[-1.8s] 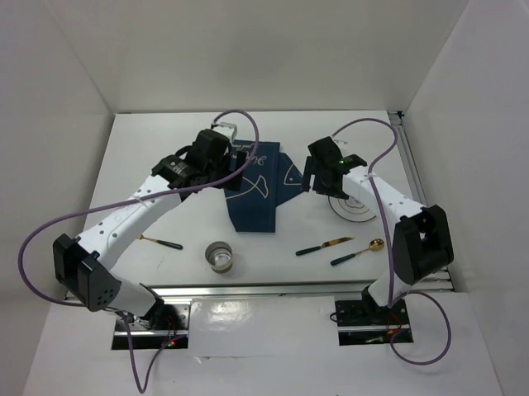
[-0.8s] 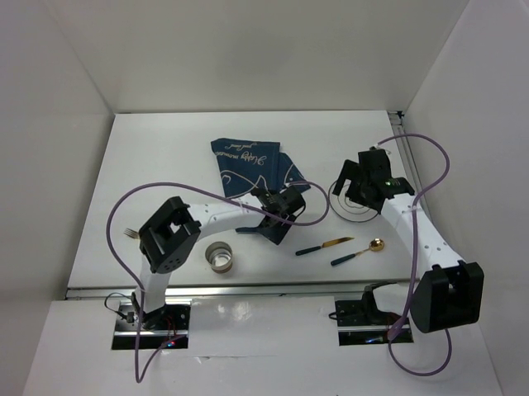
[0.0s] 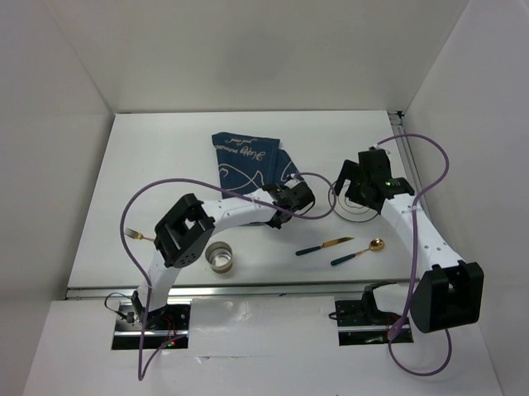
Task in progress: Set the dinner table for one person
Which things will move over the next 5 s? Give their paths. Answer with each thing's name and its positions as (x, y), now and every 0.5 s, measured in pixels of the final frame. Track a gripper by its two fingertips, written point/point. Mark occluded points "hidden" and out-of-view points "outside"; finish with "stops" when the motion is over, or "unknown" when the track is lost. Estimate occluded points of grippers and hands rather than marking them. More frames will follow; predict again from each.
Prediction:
navy cloth placemat: (255, 177) (259, 174) (261, 172) (257, 176) (251, 162) (249, 154) (250, 153) (249, 126) (248, 153) (249, 176) (249, 176)
robot's left gripper: (264, 219)/(264, 219) (262, 190)/(262, 190) (233, 174)/(233, 174) (229, 181)/(229, 181) (216, 169)/(216, 169) (175, 129)/(175, 129) (182, 125)/(182, 125) (174, 94)/(174, 94) (180, 172)/(184, 168) (188, 177)/(188, 177) (207, 188)/(207, 188)
robot's right gripper: (337, 191)/(363, 201) (324, 196)/(348, 205) (301, 182)/(323, 190) (294, 180)/(311, 186) (294, 178)/(294, 178) (315, 121)/(315, 121) (318, 127)/(318, 127) (329, 93)/(329, 93) (314, 164)/(325, 169) (300, 172)/(300, 172) (287, 181)/(287, 181)

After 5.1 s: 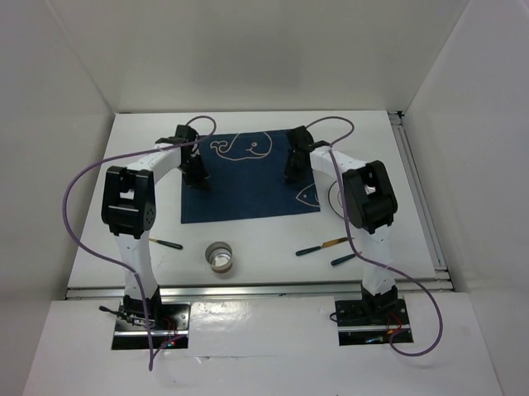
navy cloth placemat: (249, 176) (252, 191) (253, 196) stops
white patterned plate: (355, 199) (355, 199) (355, 199) (355, 199) (355, 199) (355, 199) (355, 197) (355, 174) (303, 172) (261, 189) (254, 201)
robot's left gripper: (208, 189)/(208, 189) (211, 205)/(211, 205) (209, 211)/(209, 211) (197, 185)/(204, 182) (202, 180)/(212, 178) (204, 182)/(213, 181) (204, 185)/(213, 183) (206, 185)/(214, 184) (198, 168)/(208, 167) (186, 178)/(199, 176) (186, 203)/(199, 200)
robot's right gripper: (288, 182)/(288, 182) (294, 202)/(294, 202) (295, 205)/(295, 205) (307, 173)/(323, 180) (357, 215)/(368, 233) (352, 221)/(357, 236) (355, 213)/(357, 222) (367, 197)/(367, 197) (326, 180)/(326, 180) (278, 195)/(278, 195) (265, 192)/(283, 201)

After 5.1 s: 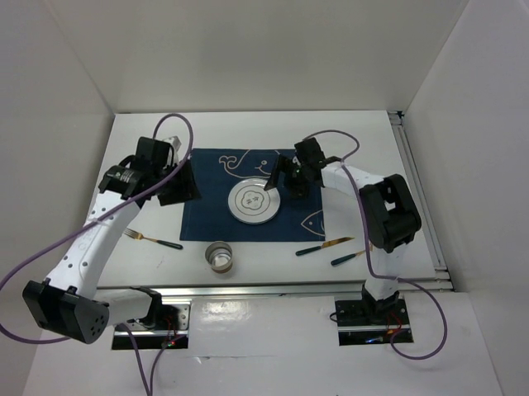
metal cup: (219, 257) (219, 257) (220, 254) (239, 210) (282, 163) (298, 159) stops
gold fork with dark handle: (154, 239) (154, 239) (154, 239) (154, 239) (154, 239) (154, 239) (154, 239) (153, 233) (152, 217) (191, 196) (203, 199)
robot's left gripper: (184, 199)/(200, 196) (146, 174)/(173, 161) (134, 183)/(159, 167) (137, 183)/(161, 167) (149, 196)/(171, 182) (151, 214)/(174, 199) (156, 243)/(175, 226) (164, 248)/(175, 234) (162, 227)/(164, 224) (193, 206)/(197, 206) (204, 210)/(208, 210)
robot's right gripper: (266, 189)/(286, 197) (237, 215)/(260, 209) (221, 249)/(234, 240) (234, 220)/(235, 220) (305, 151)/(306, 151) (301, 155)/(315, 158) (300, 136)/(325, 143) (307, 149)/(333, 155) (308, 153)/(334, 159) (310, 162)/(336, 168) (323, 208)/(339, 217)

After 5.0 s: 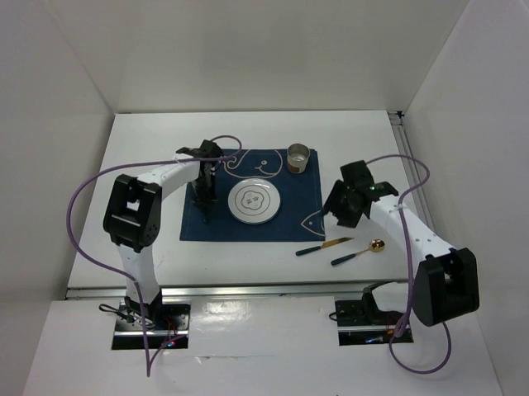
gold knife with dark handle: (325, 246) (325, 246) (325, 246) (325, 244) (325, 228) (295, 206) (291, 202) stops
gold spoon with dark handle: (358, 252) (358, 252) (358, 252) (358, 252) (358, 252) (358, 252) (358, 252) (358, 252) (358, 252) (358, 252) (353, 235)
robot's left gripper: (204, 210)/(208, 210) (199, 207)/(216, 207) (199, 191)/(217, 190) (197, 200)/(215, 198) (197, 199)/(216, 198) (196, 198)/(215, 196) (195, 198)/(214, 196) (196, 199)/(215, 198) stops
robot's right gripper: (322, 214)/(338, 223) (301, 241)/(316, 252) (302, 245)/(314, 258) (307, 250)/(313, 256) (316, 236)/(320, 239) (293, 222)/(297, 222) (287, 215)/(296, 214) (320, 215)/(338, 225) (339, 248)/(352, 264) (336, 252)/(345, 263) (340, 251)/(341, 252)

